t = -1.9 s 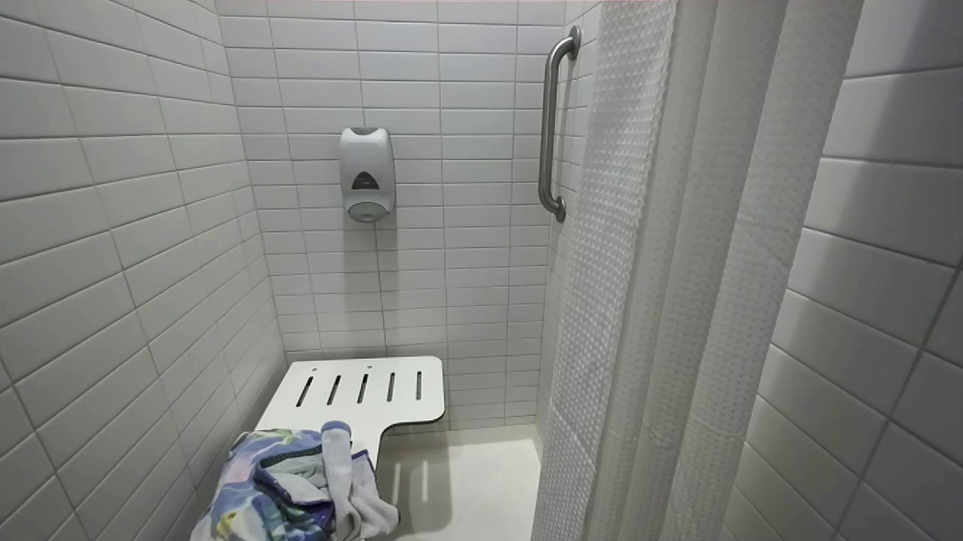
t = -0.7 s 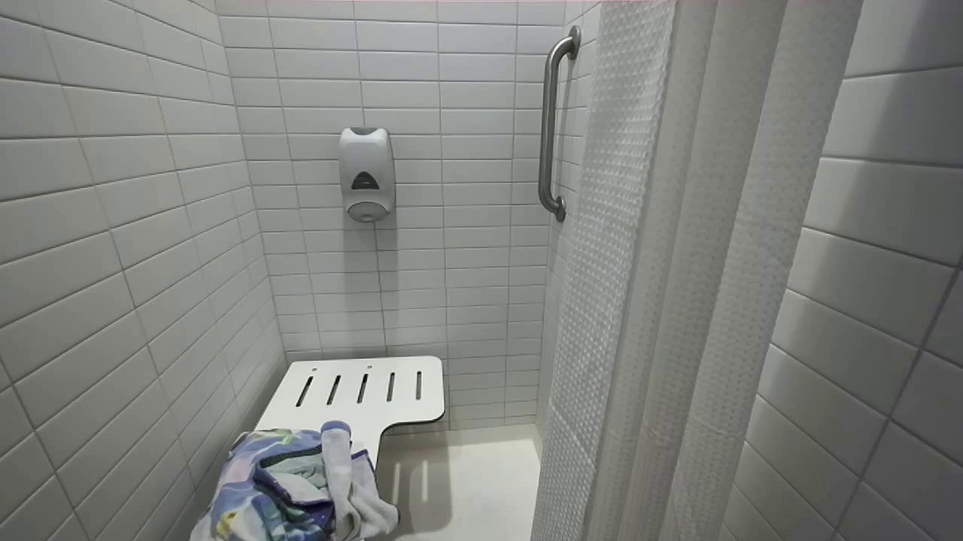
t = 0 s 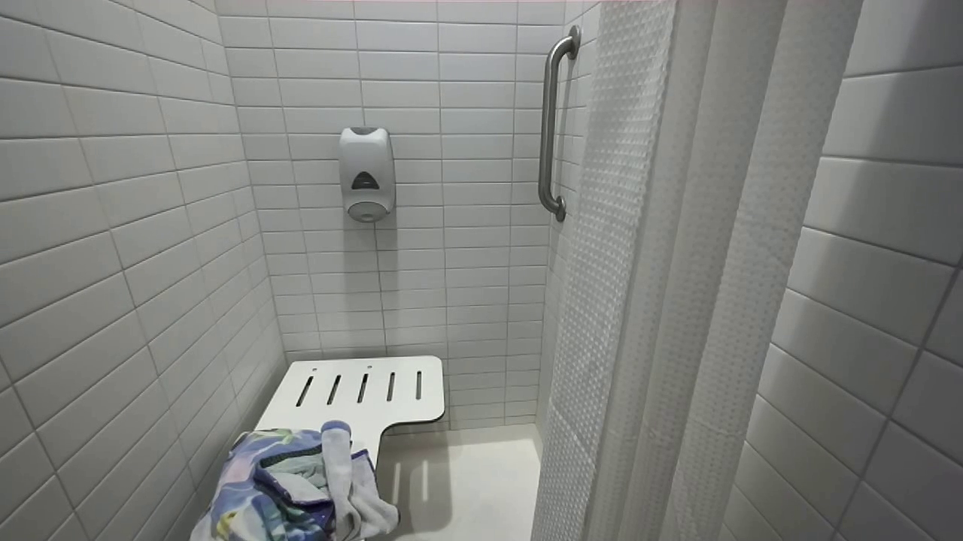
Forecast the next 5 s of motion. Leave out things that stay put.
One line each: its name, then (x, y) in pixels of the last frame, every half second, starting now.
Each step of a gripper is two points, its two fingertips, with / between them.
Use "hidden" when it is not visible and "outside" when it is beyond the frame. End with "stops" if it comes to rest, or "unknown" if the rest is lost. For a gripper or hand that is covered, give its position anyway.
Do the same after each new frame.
off-white towel: hidden hidden hidden hidden hidden hidden (83, 421) (75, 408) (67, 395) (63, 382) (101, 363)

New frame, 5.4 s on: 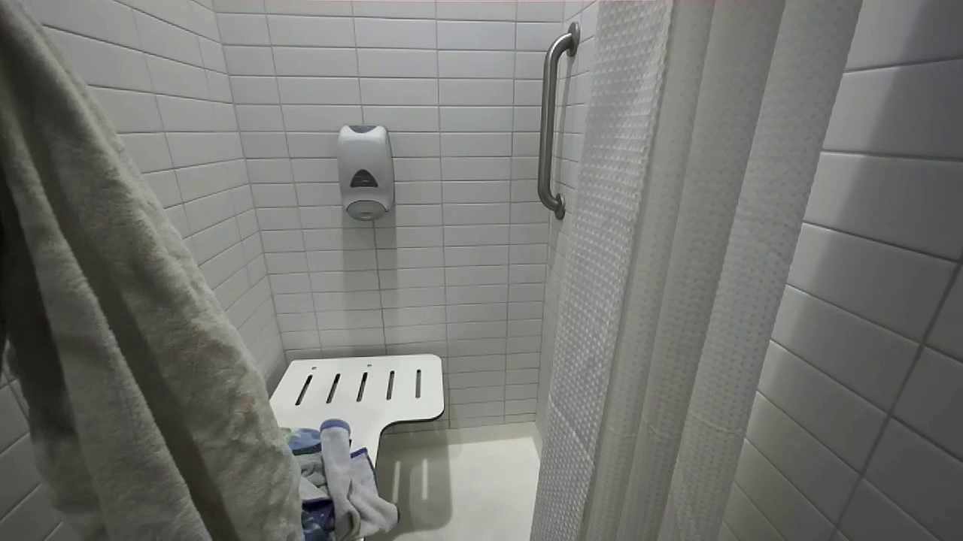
off-white towel: (132, 349) (141, 346) (165, 362) (154, 361) (180, 374) (214, 384) (250, 394) (229, 377) (242, 435) (257, 484) (256, 484)
black robot gripper: outside (34, 52)/(41, 49) (93, 121)/(100, 116) (101, 128)/(108, 123) (136, 158)/(143, 154) (174, 178)/(180, 173) (212, 195)/(217, 191) (185, 132)/(185, 118) (175, 100)/(172, 84) (184, 117)/(180, 95) (181, 144)/(178, 113)

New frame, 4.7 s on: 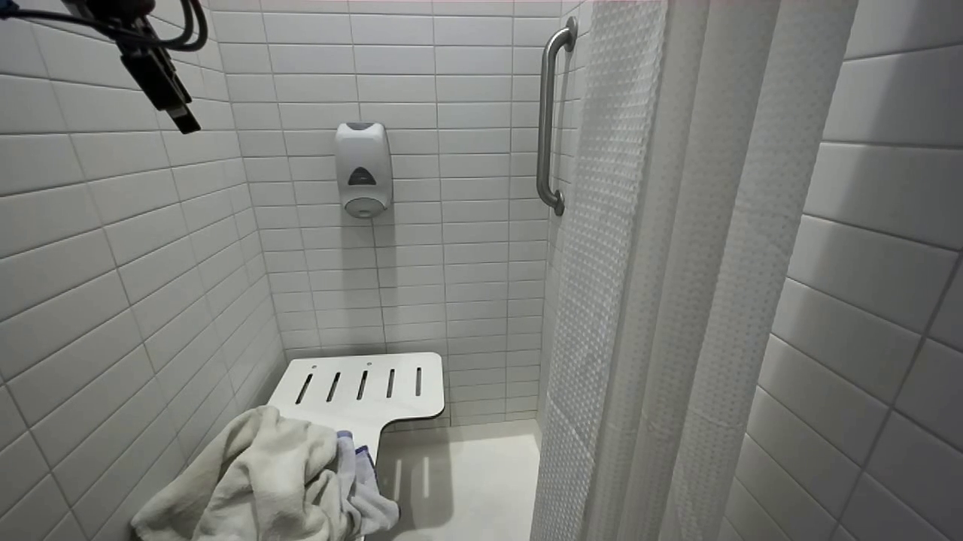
black robot gripper: (190, 131)/(185, 104) (163, 150)/(164, 121) (135, 185)/(140, 156) (121, 254)/(125, 214) (107, 323)/(109, 273) (51, 412)/(57, 425) (27, 478)/(33, 524) (76, 498)/(71, 493) (142, 486)/(143, 462) (138, 521)/(143, 490) outside

